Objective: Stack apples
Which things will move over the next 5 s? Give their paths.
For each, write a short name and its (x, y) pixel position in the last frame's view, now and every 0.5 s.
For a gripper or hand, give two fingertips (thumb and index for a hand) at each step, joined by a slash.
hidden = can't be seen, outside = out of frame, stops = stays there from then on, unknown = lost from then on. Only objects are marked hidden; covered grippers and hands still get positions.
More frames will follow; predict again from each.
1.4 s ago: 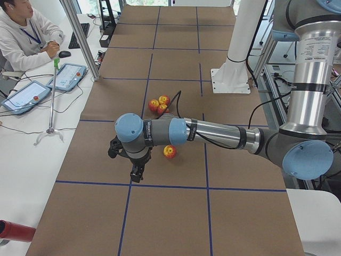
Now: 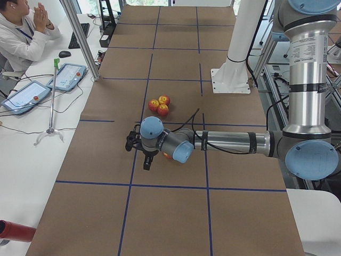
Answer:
red-yellow apple: (170, 151) (170, 151) (170, 151) (170, 151) (170, 151) (169, 145) (162, 114) (161, 97) stops
hand on the left: (37, 11)/(40, 7) (37, 11)/(41, 7) (38, 11)/(42, 7) (37, 11)/(41, 7) (34, 12)/(38, 7) (34, 10)/(38, 7) (37, 11)/(42, 10) (37, 14)/(44, 15) (39, 16)/(46, 17) (41, 18)/(48, 19) (41, 18)/(49, 19)
hand on the right: (38, 10)/(40, 3) (39, 9)/(41, 3) (40, 9)/(42, 2) (39, 10)/(41, 2) (37, 11)/(38, 5) (36, 9)/(38, 3) (38, 8)/(40, 2) (37, 12)/(35, 8) (38, 14)/(39, 10) (40, 15)/(43, 13) (40, 15)/(44, 13)
robot's left gripper: (148, 167)/(152, 150) (159, 155)/(162, 140) (167, 160)/(169, 146) (168, 158)/(170, 144) (169, 159)/(172, 145) (168, 152)/(170, 142) (161, 119)/(162, 109) (164, 102)/(164, 93) (163, 105)/(163, 96) stops

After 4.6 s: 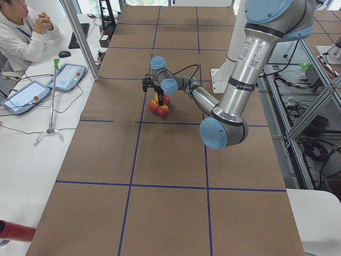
hand on the left: (42, 19)/(49, 19) (41, 18)/(49, 19) (41, 17)/(48, 19) (41, 17)/(48, 18) (39, 17)/(46, 17) (40, 15)/(46, 13) (41, 15)/(47, 12) (38, 14)/(44, 10) (34, 13)/(37, 7) stops
hand on the right: (40, 15)/(44, 13) (40, 15)/(44, 12) (40, 15)/(43, 10) (40, 15)/(42, 9) (39, 15)/(41, 9) (41, 14)/(43, 8) (42, 14)/(44, 8) (40, 14)/(42, 9) (37, 15)/(38, 10) (36, 11)/(37, 5) (36, 8)/(37, 2)
robot's left gripper: (161, 106)/(161, 97) (161, 106)/(161, 96) (160, 104)/(160, 93) (150, 97)/(152, 85) (141, 113)/(146, 101) (133, 155)/(142, 140) (148, 179)/(156, 161) (153, 186)/(161, 168) (151, 183)/(158, 164) (150, 185)/(155, 166) (144, 181)/(150, 162)

